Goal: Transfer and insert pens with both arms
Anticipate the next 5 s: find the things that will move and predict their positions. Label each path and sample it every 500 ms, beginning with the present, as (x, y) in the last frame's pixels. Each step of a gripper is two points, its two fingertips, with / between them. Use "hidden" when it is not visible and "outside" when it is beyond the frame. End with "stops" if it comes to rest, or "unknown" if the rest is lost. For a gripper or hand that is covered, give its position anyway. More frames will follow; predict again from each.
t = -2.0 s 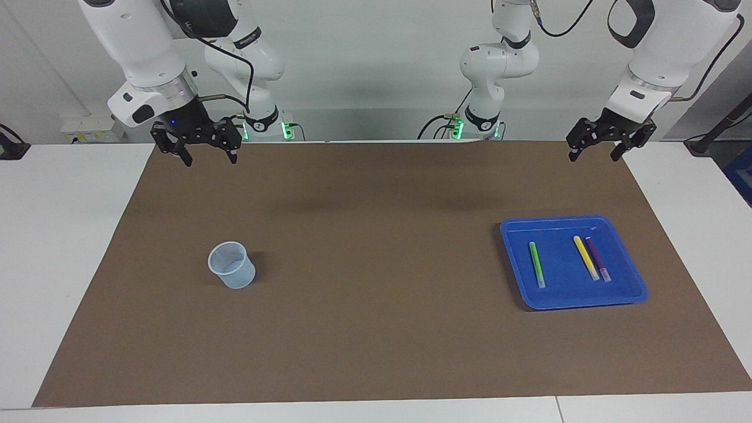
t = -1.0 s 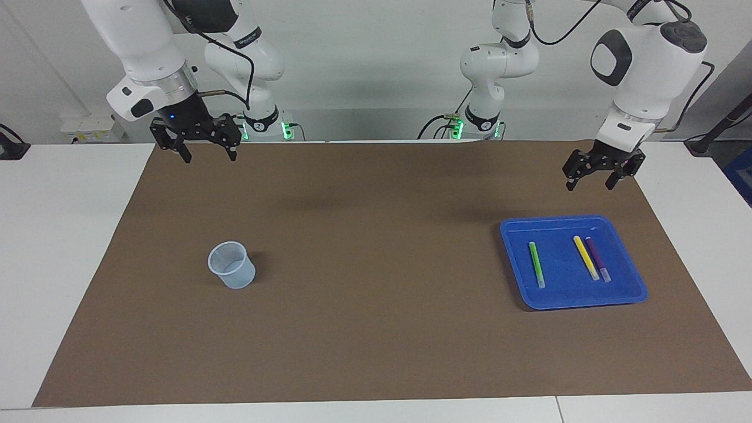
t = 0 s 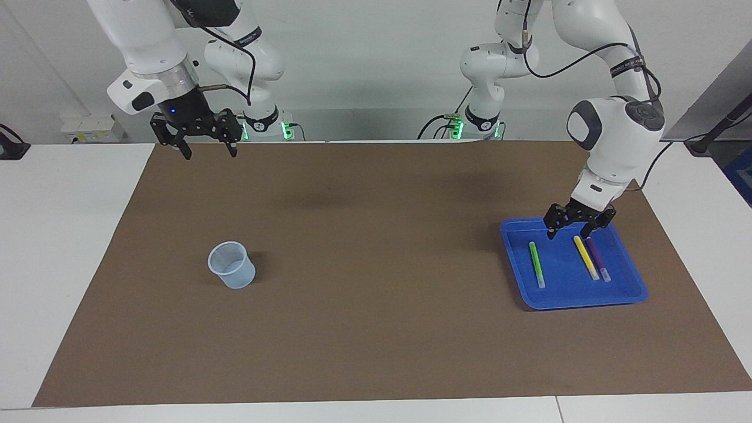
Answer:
green pen: (537, 264) (537, 264) (537, 264) (537, 264) (537, 264) (537, 264) (537, 264) (536, 262) (535, 254) (519, 243) (475, 232)
robot's left gripper: (552, 237)/(583, 237) (540, 255)/(568, 254) (536, 268)/(557, 267) (533, 272)/(554, 272) (534, 275)/(552, 275) (529, 276)/(546, 275) (532, 275)/(545, 275) (536, 275)/(542, 275) (537, 267)/(542, 267) (523, 254)/(527, 253) (478, 244)/(480, 241)
robot's right gripper: (191, 156)/(233, 154) (188, 140)/(232, 139) (187, 137)/(231, 134) (197, 149)/(238, 146) (224, 167)/(259, 166) (267, 167)/(295, 170) (270, 169)/(298, 172) (269, 171)/(297, 172) (268, 171)/(296, 173) (268, 170)/(296, 172) (273, 174)/(301, 175)

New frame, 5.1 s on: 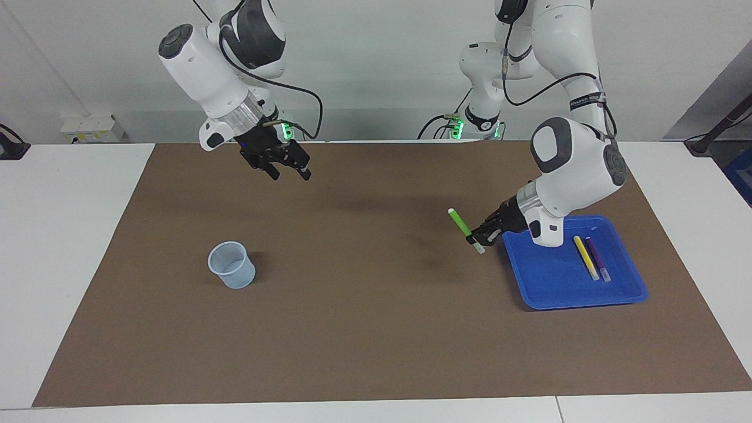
green pen: (466, 230) (428, 227) (401, 225) (380, 218) (371, 211) stops
robot's left gripper: (470, 242)/(473, 239) (432, 239)/(433, 234) (396, 235)/(397, 230) (380, 227)/(381, 222) (374, 222)/(375, 217) stops
robot's right gripper: (278, 177)/(307, 177) (311, 192)/(342, 187) (342, 189)/(368, 187) (348, 194)/(372, 193) (338, 204)/(359, 204) (343, 200)/(363, 200) (347, 200)/(363, 200) (350, 201)/(361, 201) (352, 200)/(363, 200) stops

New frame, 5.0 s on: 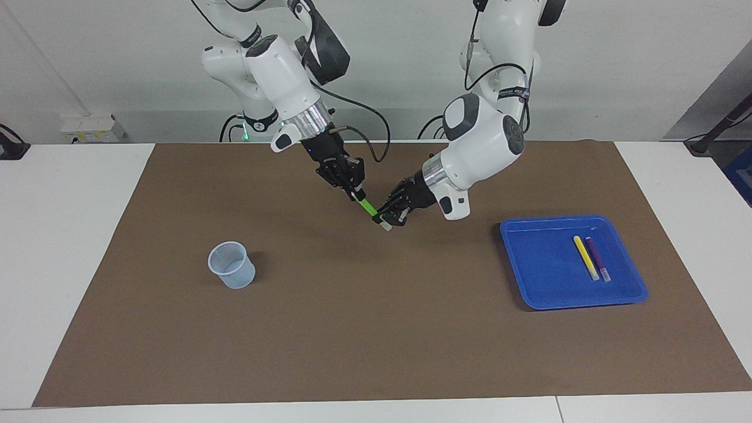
green pen: (371, 211) (369, 210) (358, 213) (307, 213) (241, 211) (206, 219) (201, 237) (206, 242) (207, 251) (215, 259) (222, 266)
robot's left gripper: (375, 221)/(376, 217) (376, 224)/(379, 213) (380, 227)/(388, 201) (397, 223)/(412, 207) (405, 219)/(428, 209) (446, 228)/(475, 221) (503, 238)/(535, 234) (558, 252)/(590, 249) (581, 263)/(611, 258) (582, 262)/(606, 258) (581, 261)/(603, 258)
robot's right gripper: (356, 199)/(362, 199) (355, 199)/(360, 199) (342, 200)/(347, 201) (283, 199)/(289, 200) (224, 204)/(231, 203) (186, 209)/(193, 209) (188, 227)/(195, 226) (195, 233)/(203, 232) (197, 244)/(205, 243) (206, 247)/(214, 246) (207, 254)/(214, 253)

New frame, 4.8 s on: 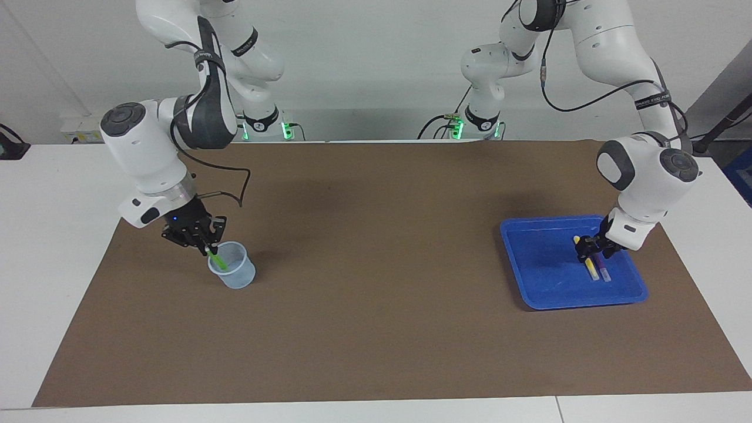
yellow pen: (586, 258) (586, 258) (586, 258) (585, 258) (583, 258) (581, 257) (571, 257) (542, 258) (499, 247) (447, 239) (407, 234)
robot's left gripper: (583, 261)/(606, 257) (579, 261)/(601, 257) (579, 261)/(599, 258) (575, 263)/(594, 260) (578, 262)/(588, 261) (578, 259)/(584, 258) (561, 262)/(566, 261) (528, 260)/(532, 259) (493, 251)/(496, 247) (441, 245)/(442, 241) (403, 240)/(404, 235)
robot's right gripper: (207, 253)/(215, 252) (202, 255)/(218, 253) (186, 252)/(224, 247) (179, 228)/(219, 224) (185, 190)/(226, 186) (187, 187)/(228, 182) (187, 186)/(228, 182) (187, 187)/(228, 182) (206, 195)/(244, 190) (272, 201)/(305, 199) (337, 203)/(364, 205)

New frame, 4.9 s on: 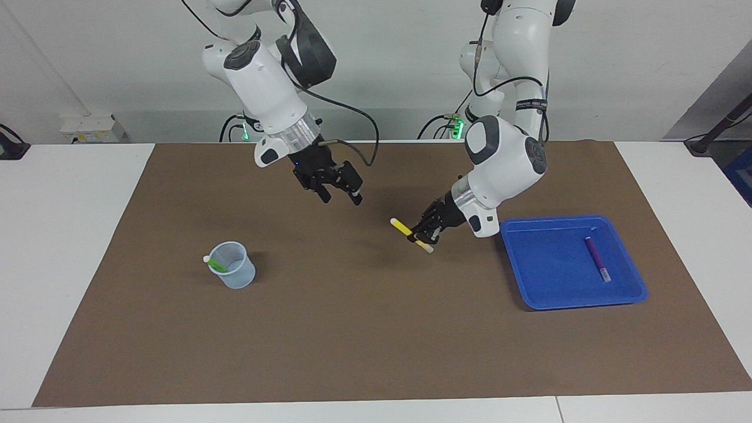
yellow pen: (412, 235) (389, 231) (381, 230) (374, 228) (374, 228) (374, 228) (373, 228) (357, 233) (300, 224) (245, 216) (212, 223)
robot's left gripper: (410, 241)/(411, 237) (387, 237)/(387, 232) (371, 233)/(371, 229) (371, 234)/(371, 229) (371, 234)/(371, 229) (371, 234)/(371, 229) (372, 235)/(372, 228) (377, 239)/(377, 216) (385, 233)/(394, 212) (453, 234)/(477, 224) (501, 239)/(533, 236)
robot's right gripper: (329, 201)/(358, 203) (350, 211)/(367, 212) (356, 213)/(370, 214) (353, 215)/(366, 216) (352, 216)/(363, 217) (355, 216)/(362, 217) (356, 216)/(362, 217) (349, 220)/(354, 221) (294, 215)/(300, 216) (231, 203)/(238, 203) (197, 208)/(205, 208)

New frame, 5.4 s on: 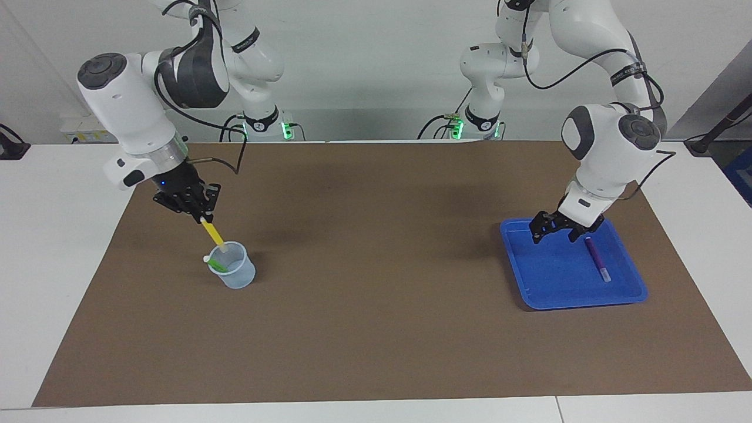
yellow pen: (215, 236) (225, 251) (233, 260) (230, 261) stops
robot's left gripper: (537, 242)/(571, 241) (571, 251)/(604, 250) (585, 261)/(616, 259) (592, 266)/(620, 265) (594, 268)/(621, 267) (592, 266)/(617, 266) (595, 264)/(618, 264) (593, 265)/(612, 265) (596, 264)/(605, 265) (595, 266)/(601, 266) (572, 265)/(577, 265)
robot's right gripper: (202, 221)/(210, 220) (211, 235)/(218, 234) (221, 246)/(228, 245) (216, 247)/(233, 246) (202, 232)/(237, 233) (211, 199)/(249, 199) (223, 185)/(261, 185) (240, 184)/(277, 184) stops

